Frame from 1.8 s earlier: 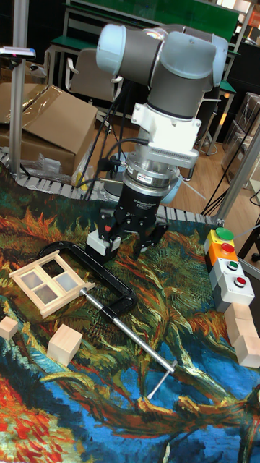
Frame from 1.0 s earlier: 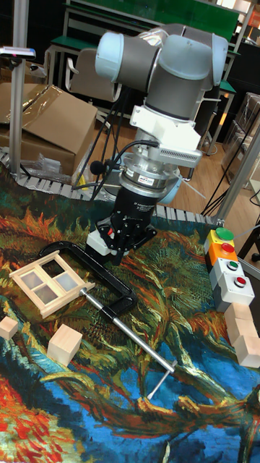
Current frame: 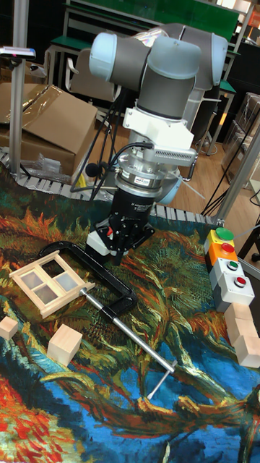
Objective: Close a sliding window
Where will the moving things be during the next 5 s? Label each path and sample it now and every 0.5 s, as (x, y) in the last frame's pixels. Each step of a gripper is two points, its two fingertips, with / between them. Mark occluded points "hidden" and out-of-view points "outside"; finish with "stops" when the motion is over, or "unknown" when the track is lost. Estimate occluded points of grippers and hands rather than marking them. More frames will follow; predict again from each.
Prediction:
black two-finger gripper: (115, 265)/(118, 265) (120, 266)/(123, 267) (126, 265)/(129, 265) (126, 265)/(129, 265) (111, 271)/(114, 271) (101, 276)/(104, 276) (95, 279)/(99, 279) (91, 282)/(94, 282) (87, 285)/(90, 285) (82, 289)/(86, 289) (79, 283)/(82, 283)

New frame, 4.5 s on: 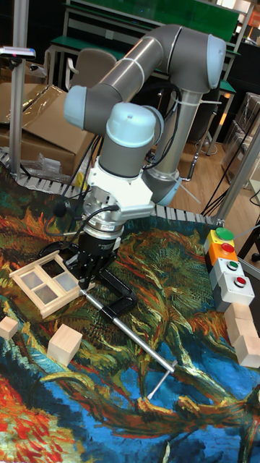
black two-finger gripper: (82, 289)/(86, 289) (79, 283)/(82, 283) (80, 282)/(83, 282) (80, 283)/(83, 282) (78, 283)/(82, 283) (76, 283)/(79, 282) (73, 283)/(76, 282) (71, 282)/(74, 281) (69, 281)/(72, 281) (67, 281)/(70, 280) (65, 280)/(69, 280)

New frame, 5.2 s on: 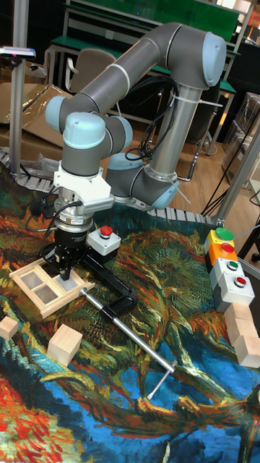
wooden sliding window sash: (66, 282) (66, 282) (66, 282) (63, 279) (60, 275) (56, 271) stops
black two-finger gripper: (65, 280)/(68, 280) (65, 281)/(68, 280) (65, 281)/(69, 280) (62, 277)/(65, 276) (58, 273)/(61, 272) (54, 268)/(57, 267) (54, 268)/(57, 267) (54, 268)/(57, 267) (55, 269)/(58, 268) stops

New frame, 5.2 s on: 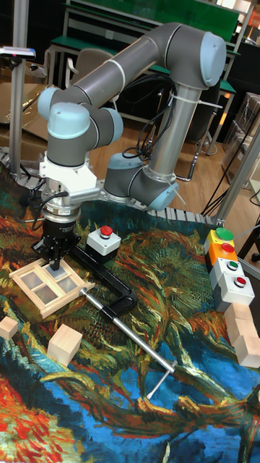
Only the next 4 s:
black two-finger gripper: (54, 271)/(58, 269) (52, 269)/(56, 268) (53, 265)/(56, 264) (55, 261)/(58, 260) (58, 259)/(62, 258) (72, 265)/(75, 264) (86, 270)/(89, 270) (86, 272)/(89, 272) (78, 272)/(82, 272)

